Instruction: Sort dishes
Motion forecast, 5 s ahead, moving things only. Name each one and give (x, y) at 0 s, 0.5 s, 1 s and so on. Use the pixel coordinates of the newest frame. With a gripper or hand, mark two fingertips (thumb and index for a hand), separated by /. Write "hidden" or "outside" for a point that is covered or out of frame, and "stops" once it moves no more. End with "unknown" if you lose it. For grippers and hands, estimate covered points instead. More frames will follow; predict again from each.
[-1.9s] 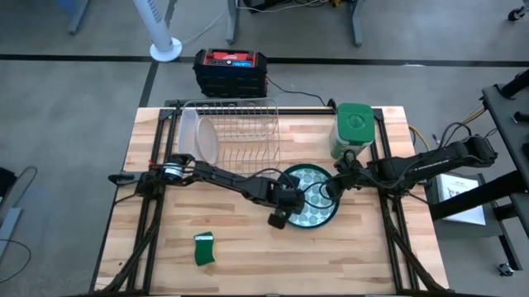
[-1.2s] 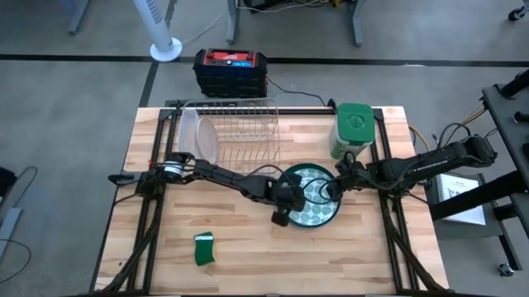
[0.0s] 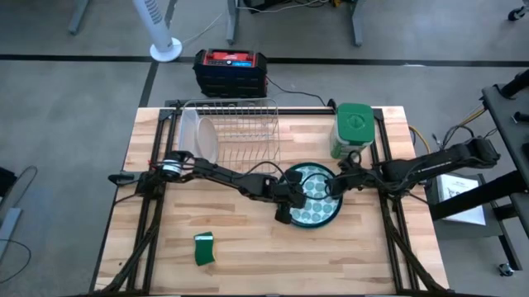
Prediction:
wire dish rack: (231, 136) (231, 136) (231, 136) (224, 135) (218, 134) stops
pale pink plate: (207, 140) (207, 140) (207, 140) (202, 137) (198, 134) stops
translucent plastic container: (190, 135) (190, 135) (190, 135) (185, 132) (180, 129) stops
robot's left gripper: (301, 196)/(301, 196) (302, 194)/(302, 194) (302, 202)/(302, 202) (296, 187)/(296, 187) (290, 182)/(291, 186) (292, 177)/(295, 184) (293, 175)/(297, 184) (301, 176)/(303, 186) (304, 180)/(305, 186) (306, 180)/(307, 182) (309, 178)/(309, 180)

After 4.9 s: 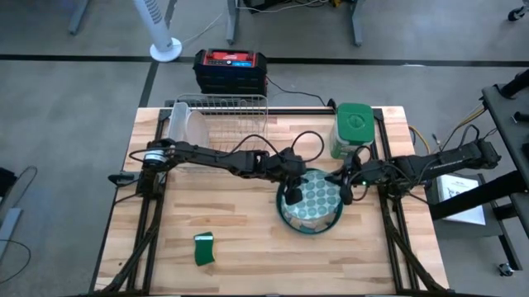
teal patterned plate: (312, 195) (313, 195) (316, 193) (315, 187) (314, 177) (300, 155) (272, 127) (254, 119) (257, 120) (267, 125) (271, 129)
hand on the right: outside outside outside outside outside outside (299, 295)/(303, 285) (287, 284)/(292, 273) (288, 281)/(295, 270) (301, 288)/(307, 278) (305, 292)/(312, 283)
robot's left gripper: (307, 179)/(307, 181) (312, 179)/(312, 181) (313, 179)/(313, 181) (308, 177)/(308, 186) (282, 174)/(282, 189) (240, 128)/(242, 146) (207, 98)/(214, 116) (173, 80)/(184, 95) (166, 96)/(178, 105) (164, 103)/(165, 104) (162, 108)/(162, 108)
robot's right gripper: (324, 177)/(324, 176) (324, 186)/(326, 179) (326, 183)/(326, 182) (328, 179)/(328, 179) (328, 175)/(328, 174) (309, 144)/(309, 144) (277, 116)/(276, 116) (253, 106)/(253, 106) (257, 110)/(257, 109) (270, 113)/(270, 112) (274, 116)/(273, 116)

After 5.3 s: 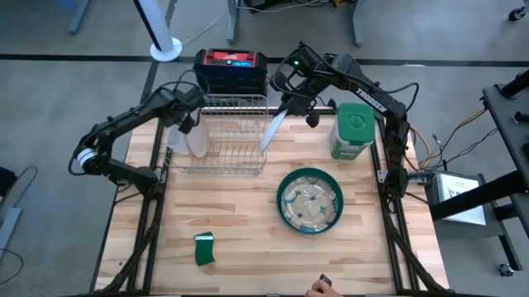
teal patterned plate: (273, 130) (272, 131) (272, 132) (272, 132) (270, 127) (262, 119) (249, 117) (241, 122) (239, 127) stops
wire dish rack: (218, 134) (218, 134) (220, 134) (227, 135) (236, 137) stops
pale pink plate: (198, 134) (198, 134) (199, 135) (205, 137) (213, 140) stops
translucent plastic container: (180, 129) (180, 129) (182, 129) (188, 131) (197, 134) stops
hand on the right: (308, 294)/(314, 285) (307, 294)/(313, 285) (307, 295)/(312, 285) (307, 295)/(312, 285) (300, 292)/(306, 281) (284, 286)/(289, 274) (267, 283)/(272, 270) (253, 282)/(259, 269) (247, 284)/(253, 270) (244, 286)/(249, 272) (243, 287)/(247, 273)
robot's left gripper: (163, 112)/(163, 112) (168, 123)/(168, 123) (174, 123)/(174, 123) (176, 130)/(176, 130) (187, 131)/(187, 131) (181, 128)/(181, 128) (171, 116)/(171, 116) (170, 111)/(170, 111) stops
robot's right gripper: (275, 118)/(275, 118) (275, 118)/(275, 118) (274, 119)/(274, 119) (274, 119)/(274, 119) (274, 119)/(274, 119) (264, 113)/(264, 113) (253, 111)/(252, 111) (242, 113)/(242, 113) (240, 121)/(240, 121) (241, 126)/(241, 126) (240, 128)/(240, 128)

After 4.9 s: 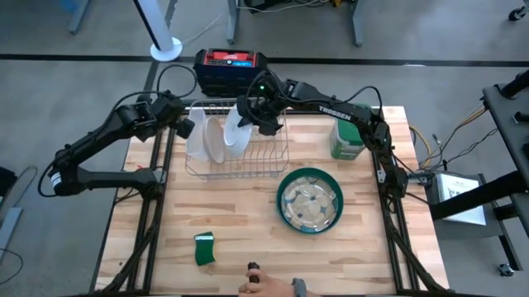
hand on the right: (242, 287)/(246, 274) (247, 285)/(252, 271) (249, 285)/(254, 271) (249, 284)/(253, 271) (245, 284)/(249, 271) (246, 284)/(248, 270) (247, 284)/(250, 268) (252, 281)/(257, 264) (248, 280)/(254, 265) (243, 281)/(250, 267) (249, 279)/(257, 264)
robot's right gripper: (239, 127)/(239, 127) (241, 125)/(241, 125) (247, 124)/(247, 124) (246, 129)/(246, 129) (243, 135)/(243, 135) (244, 135)/(242, 134) (244, 135)/(241, 134) (247, 127)/(241, 126) (243, 123)/(237, 119) (231, 123)/(226, 121) (237, 119)/(232, 116)

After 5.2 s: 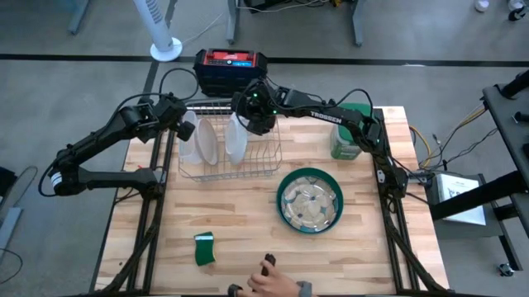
teal patterned plate: (236, 137) (238, 139) (239, 140) (240, 139) (241, 137) (241, 135) (241, 133) (244, 121) (249, 103) (255, 87) (261, 97)
hand on the right: (253, 277)/(261, 262) (253, 280)/(260, 267) (253, 285)/(257, 273) (252, 287)/(256, 275) (253, 286)/(257, 274) (255, 286)/(260, 274) (256, 286)/(262, 274) outside outside outside outside
robot's left gripper: (174, 114)/(174, 114) (174, 114)/(174, 114) (174, 114)/(174, 114) (174, 114)/(174, 114) (174, 114)/(174, 114) (175, 113)/(175, 113) (175, 113)/(175, 113) (175, 115)/(175, 115) (178, 107)/(178, 107) (178, 85)/(178, 85) (176, 74)/(176, 74)
robot's right gripper: (241, 119)/(236, 116) (248, 123)/(243, 121) (247, 132)/(242, 130) (242, 130)/(241, 130) (243, 124)/(243, 124) (242, 121)/(242, 121) (242, 119)/(242, 119) (245, 112)/(245, 112) (256, 102)/(256, 102) (279, 86)/(279, 86) (280, 109)/(280, 109)

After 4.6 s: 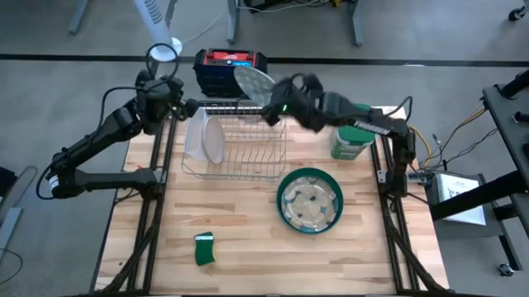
teal patterned plate: (256, 86) (262, 100) (263, 107) (270, 115) (276, 123) (280, 126) (281, 128) (279, 127) (279, 128) stops
robot's left gripper: (178, 80)/(178, 80) (176, 74)/(176, 74) (171, 63)/(171, 63) (169, 64)/(169, 64) (176, 65)/(176, 65) (183, 67)/(183, 67) (185, 70)/(185, 70) stops
robot's right gripper: (280, 89)/(280, 89) (281, 114)/(281, 114) (280, 119)/(280, 119) (291, 122)/(291, 122) (297, 126)/(297, 126) (298, 127)/(298, 127) (296, 129)/(296, 129) (294, 128)/(294, 128) (293, 128)/(293, 128) (290, 128)/(292, 128) (289, 128)/(290, 128)

